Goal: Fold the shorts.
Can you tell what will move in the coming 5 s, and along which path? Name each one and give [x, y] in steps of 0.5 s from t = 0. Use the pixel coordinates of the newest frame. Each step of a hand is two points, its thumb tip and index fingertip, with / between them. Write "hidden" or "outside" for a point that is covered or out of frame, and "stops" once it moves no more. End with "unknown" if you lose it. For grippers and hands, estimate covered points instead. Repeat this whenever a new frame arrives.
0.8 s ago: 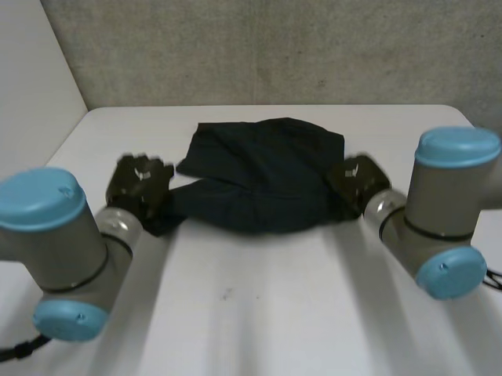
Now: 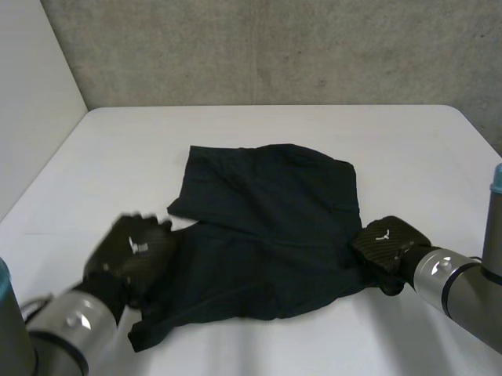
dark shorts: [253, 240] [247, 248] [248, 248] [247, 248] [246, 248] [246, 248] [253, 265] [267, 239] [283, 219] [280, 214] [295, 219]
left gloved robot hand: [157, 286]/[171, 231] [179, 210]/[198, 163] [171, 212]/[184, 186] [163, 211]/[175, 187] [162, 246]/[177, 209] [163, 335]/[178, 298] [157, 350]/[170, 322] [180, 206]/[191, 186] [221, 157]/[228, 134] [198, 201]/[213, 158] [188, 245]/[210, 178]
right gloved robot hand: [372, 274]/[354, 249] [369, 280]/[347, 248] [369, 276]/[350, 237] [367, 274]/[346, 235] [361, 285]/[340, 252] [358, 289]/[340, 257] [365, 321]/[347, 293] [368, 234]/[354, 212] [357, 169]/[348, 148] [359, 252]/[348, 201] [396, 240]/[387, 208]

